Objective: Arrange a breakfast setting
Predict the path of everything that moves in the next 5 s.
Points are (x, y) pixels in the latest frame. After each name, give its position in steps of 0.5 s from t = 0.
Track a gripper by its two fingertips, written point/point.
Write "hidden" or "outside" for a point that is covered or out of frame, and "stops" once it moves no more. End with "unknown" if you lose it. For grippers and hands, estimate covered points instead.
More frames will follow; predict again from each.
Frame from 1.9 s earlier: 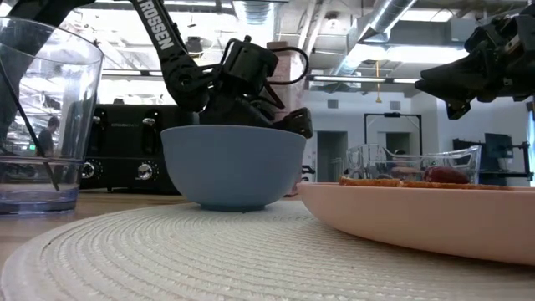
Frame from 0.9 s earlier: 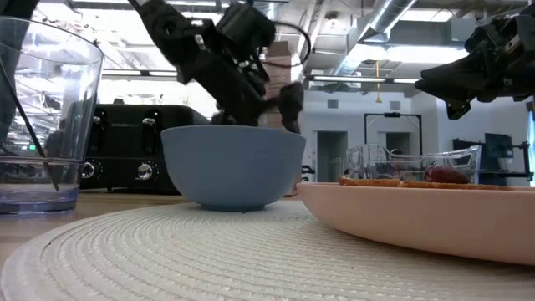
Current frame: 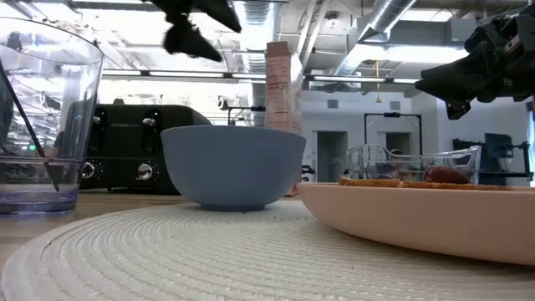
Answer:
clear plastic cup: (45, 115) (45, 115) (45, 115) (45, 115) (45, 115) (45, 115) (45, 115) (45, 115) (44, 115) (34, 117) (20, 123)
metal spoon: (27, 122) (27, 122) (27, 122) (27, 122) (27, 122) (27, 122) (27, 122) (27, 120) (27, 115) (17, 126) (3, 131)
robot's left gripper: (225, 60)/(243, 34) (155, 50)/(167, 5) (54, 25)/outside outside outside outside outside outside outside outside outside

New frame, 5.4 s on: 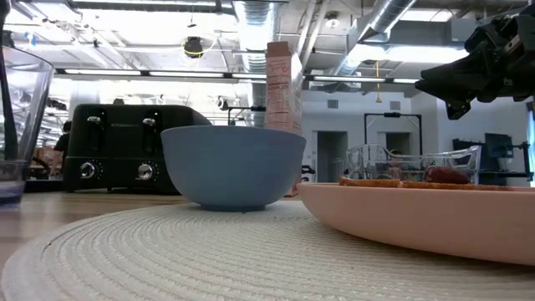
metal spoon: (7, 100) (11, 74) (16, 43) (69, 28) (105, 33) (130, 44) (156, 41) (182, 38) (177, 37) hidden hidden

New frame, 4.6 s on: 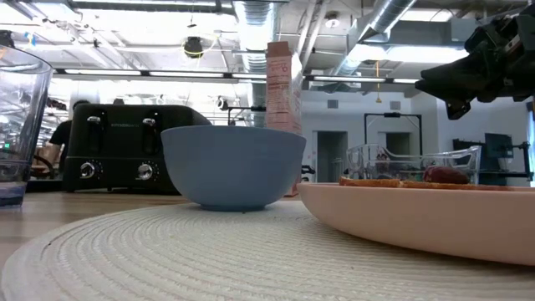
clear plastic cup: (18, 124) (18, 124) (18, 124) (8, 134) hidden hidden hidden hidden hidden hidden hidden
metal spoon: hidden hidden (201, 59) (177, 93) (182, 126) (198, 147) (191, 171) (187, 206) (199, 217) (194, 227) (194, 227)
robot's left gripper: outside outside (101, 94)/(100, 95) (80, 156)/(80, 156) (95, 136)/(95, 137) (122, 149)/(121, 150) (114, 161)/(113, 161) (123, 161)/(114, 166) (128, 158)/(111, 167) (125, 153)/(95, 167) outside

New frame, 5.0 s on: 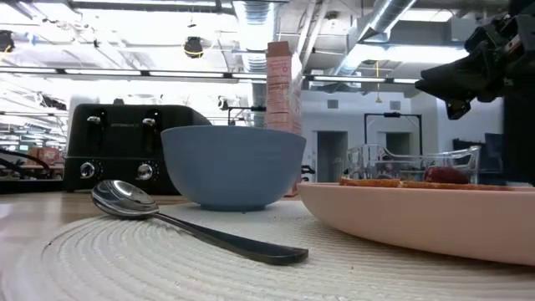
robot's right gripper: (422, 94)/(415, 104) (422, 95)/(415, 104) (422, 94)/(415, 104) (422, 94)/(415, 104) (422, 94)/(415, 104) (422, 94)/(415, 104) (422, 94)/(415, 104) (422, 94)/(415, 104) (421, 64)/(415, 75) (418, 51)/(420, 57) (410, 88)/(414, 90)

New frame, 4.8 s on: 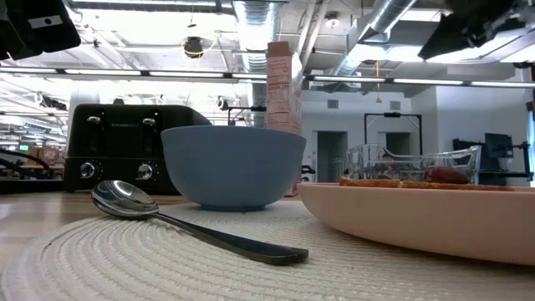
red apple: (446, 180) (446, 180) (446, 180) (451, 180) (457, 180) (458, 173) (441, 137) (423, 101) (408, 57) (407, 6) (439, 2)
clear rectangular container: (413, 170) (413, 170) (413, 170) (416, 169) (421, 169) stops
robot's right gripper: (415, 72)/(419, 75) (406, 109)/(414, 111) (415, 141)/(427, 141) (429, 175)/(440, 172) (436, 184)/(445, 180) (444, 196)/(454, 191) (444, 201)/(452, 196) (428, 162)/(436, 161) (393, 54)/(397, 72) outside/(394, 17) outside

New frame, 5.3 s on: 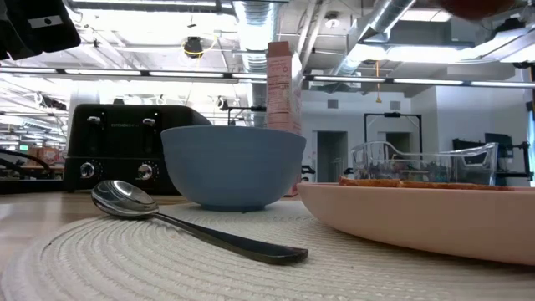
red apple: (476, 3) (494, 65) (509, 117) (516, 129) (522, 132) (528, 135) stops
robot's right gripper: outside/(453, 2) (505, 4)/(476, 80) outside/(524, 166) outside/(501, 164) outside/(508, 137) outside/(469, 5) outside outside outside/(420, 29) (464, 67)/(428, 91) (462, 115)/(432, 127)

